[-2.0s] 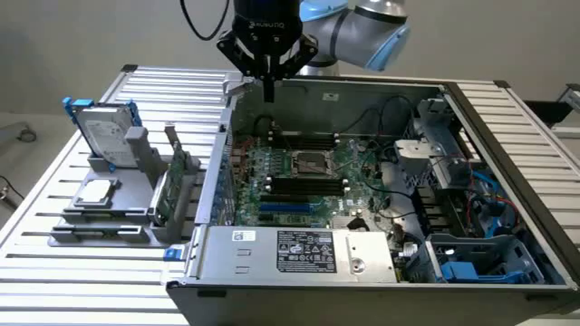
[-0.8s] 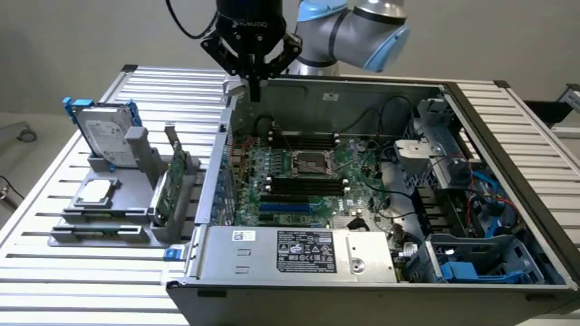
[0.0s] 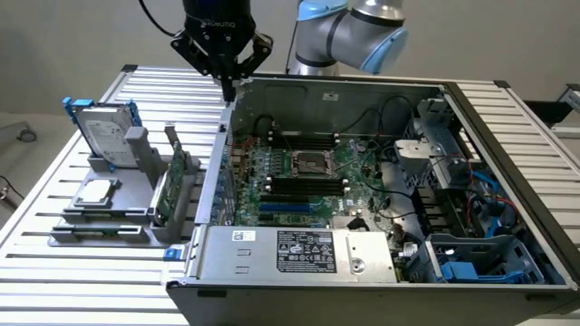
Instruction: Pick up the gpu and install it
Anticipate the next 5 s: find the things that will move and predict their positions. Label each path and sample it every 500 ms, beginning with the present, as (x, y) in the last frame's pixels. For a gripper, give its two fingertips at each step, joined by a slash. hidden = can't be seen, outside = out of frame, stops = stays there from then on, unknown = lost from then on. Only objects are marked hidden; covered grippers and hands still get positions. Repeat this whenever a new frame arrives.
gripper: (229, 98)/(229, 98) (214, 100)/(213, 100) (199, 102)/(198, 102) (183, 104)/(183, 104) (168, 106)/(168, 106) (155, 108)/(154, 108) (151, 110)/(151, 110) stops

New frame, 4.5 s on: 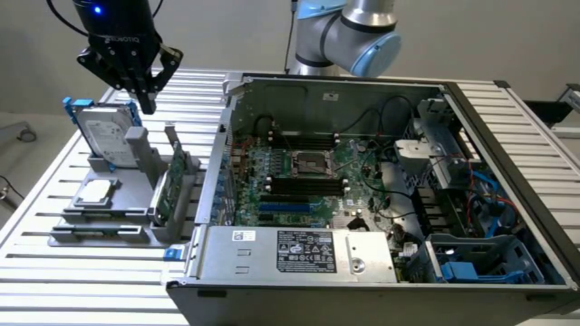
gripper: (150, 111)/(149, 111) (150, 111)/(149, 111) (157, 112)/(143, 111) (159, 117)/(141, 116) (159, 125)/(141, 125) (159, 134)/(141, 133) (159, 142)/(141, 142) (160, 147)/(143, 147) (161, 152)/(144, 151) (160, 156)/(143, 156) (162, 159)/(145, 159)

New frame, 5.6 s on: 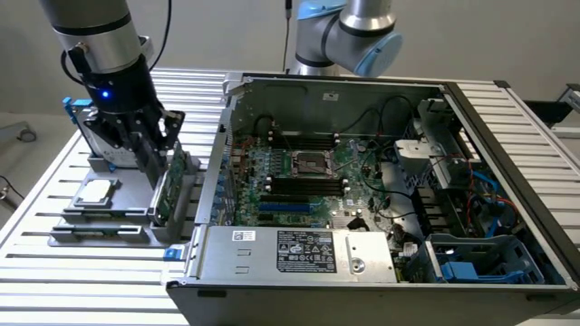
gripper: (163, 164)/(146, 164) (164, 168)/(148, 168) (166, 171)/(150, 171) (168, 175)/(153, 175) (170, 178)/(154, 178) (171, 180)/(156, 181) stops

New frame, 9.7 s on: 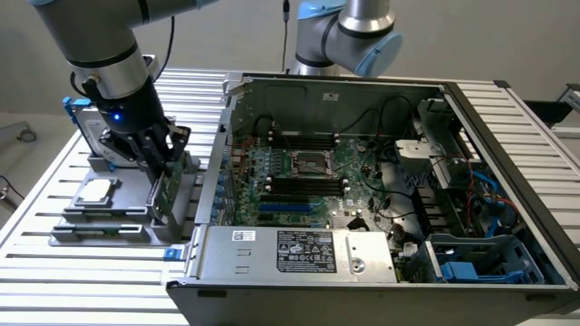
green graphics card: (168, 182) (167, 180) (165, 177) (162, 170) (158, 162) (155, 153) (150, 144) (147, 134) (147, 124) (152, 114) (168, 109)
gripper: (169, 173)/(159, 173) (168, 172)/(158, 172) (167, 168)/(157, 168) (164, 161)/(154, 161) (160, 151)/(150, 151) (156, 141)/(146, 141) (153, 132)/(142, 132) (149, 120)/(137, 120) (146, 107)/(134, 107) (156, 95)/(144, 95) (173, 91)/(160, 91)

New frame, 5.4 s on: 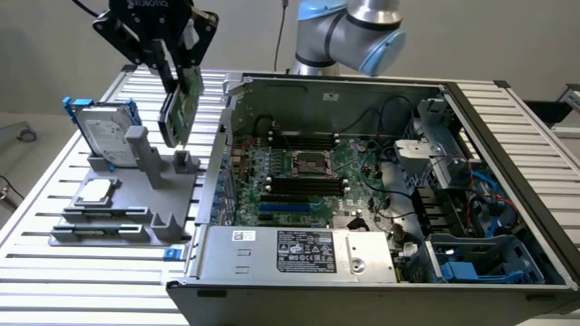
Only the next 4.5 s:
green graphics card: (181, 106) (198, 103) (214, 103) (230, 104) (246, 106) (264, 112) (282, 117) (298, 121) (310, 125) (320, 128)
gripper: (186, 89)/(174, 89) (203, 86)/(190, 86) (220, 84)/(207, 84) (237, 84)/(224, 84) (254, 87)/(242, 87) (271, 93)/(259, 93) (287, 99)/(276, 99) (303, 104)/(291, 104) (318, 108)/(306, 108) (323, 110)/(311, 110)

